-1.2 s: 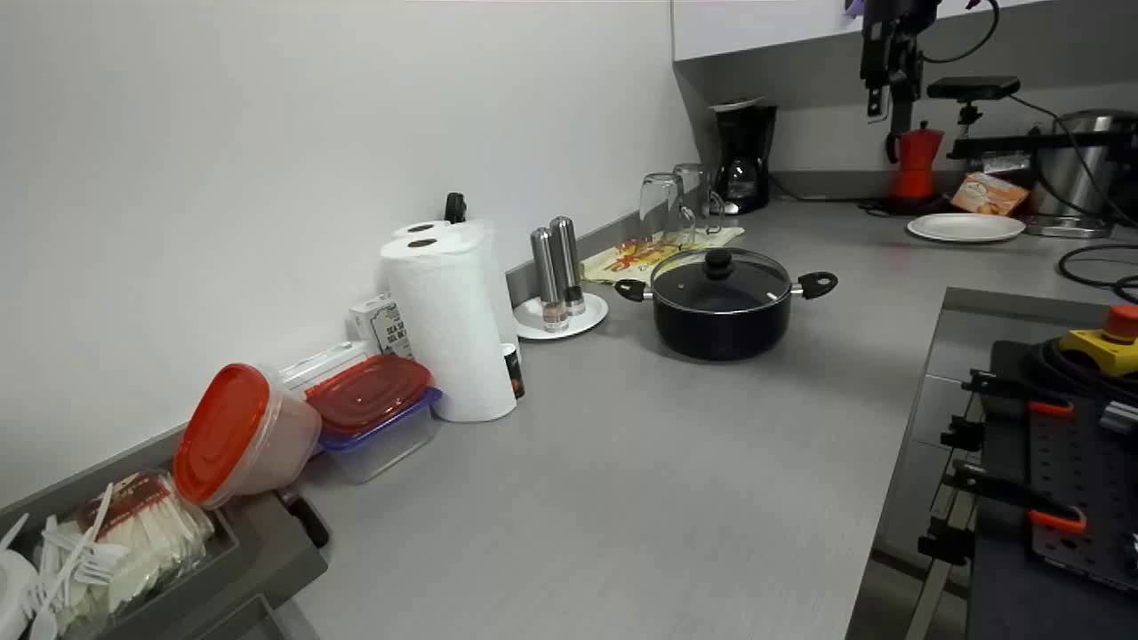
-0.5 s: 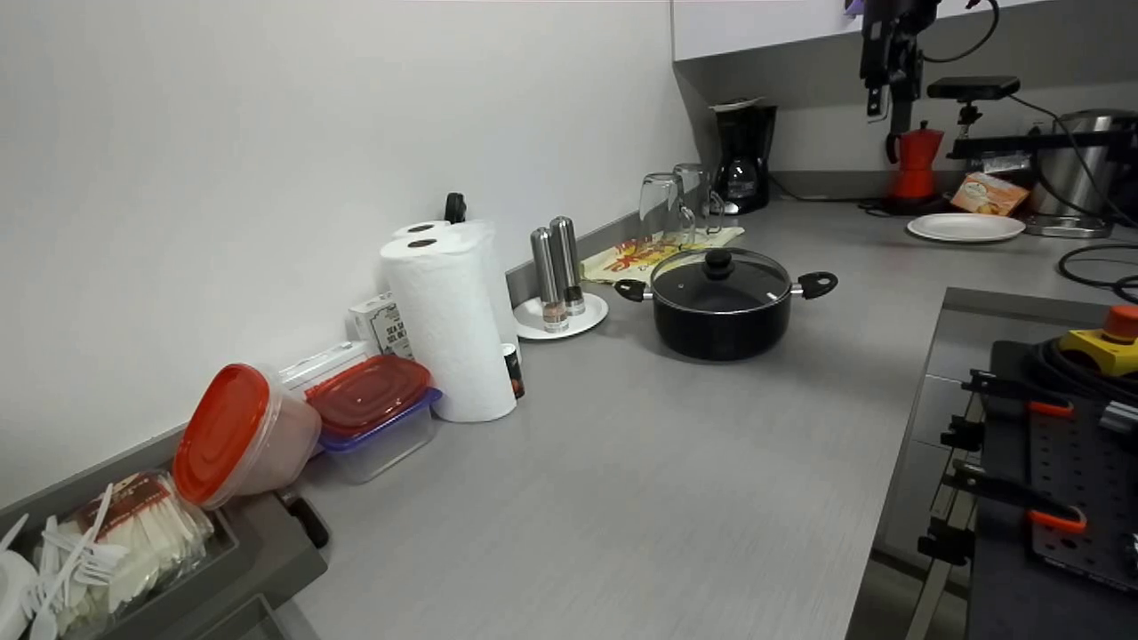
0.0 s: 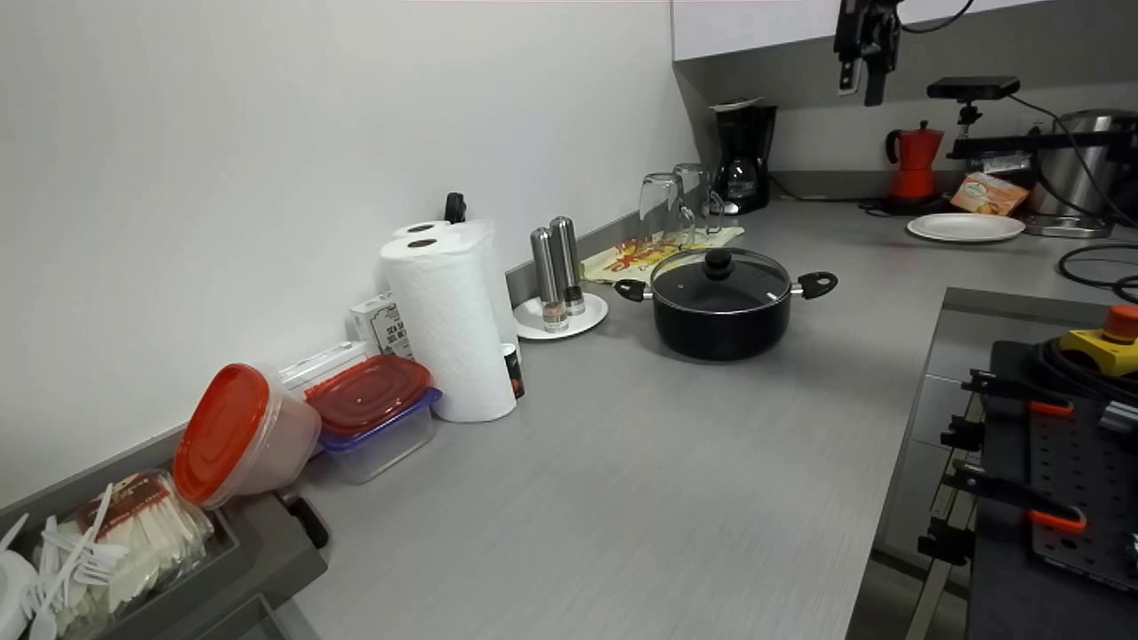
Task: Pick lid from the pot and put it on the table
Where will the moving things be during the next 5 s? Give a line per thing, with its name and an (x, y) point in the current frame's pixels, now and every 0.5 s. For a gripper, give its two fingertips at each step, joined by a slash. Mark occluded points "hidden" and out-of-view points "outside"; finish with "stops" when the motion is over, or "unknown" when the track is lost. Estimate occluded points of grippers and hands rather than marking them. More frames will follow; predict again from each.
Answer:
gripper: (876, 106)/(851, 98) (789, 85)/(761, 87) (753, 145)/(723, 163) (749, 191)/(721, 212) (741, 211)/(713, 233) (748, 230)/(721, 253) (739, 226)/(712, 249) (738, 231)/(711, 254) (741, 245)/(714, 268) (736, 241)/(709, 264) (733, 254)/(716, 267)

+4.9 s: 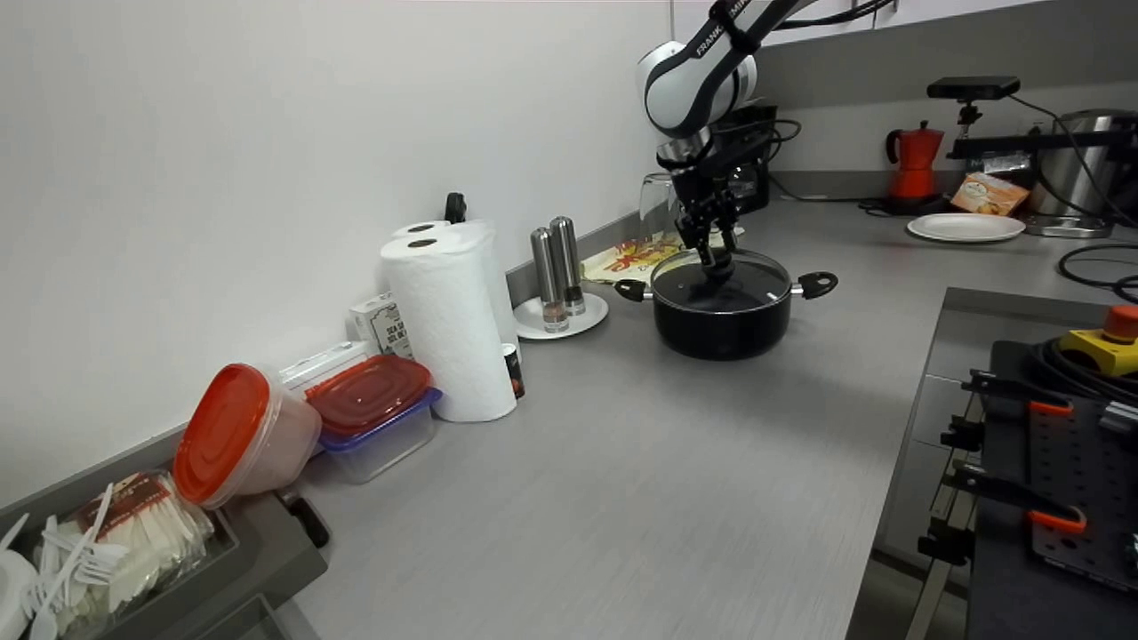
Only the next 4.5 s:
glass pot lid with black knob: (720, 279) (717, 275) (709, 263) (681, 221) (647, 254) (649, 341) (675, 405) (658, 407) (657, 420) (660, 430)
gripper: (734, 250)/(713, 266) (732, 255)/(717, 266) (721, 235)/(705, 246) (696, 191)/(680, 201) (652, 210)/(639, 222) (657, 312)/(652, 332) (679, 370)/(674, 391) (662, 370)/(652, 388) (668, 389)/(657, 408) (671, 398)/(660, 418)

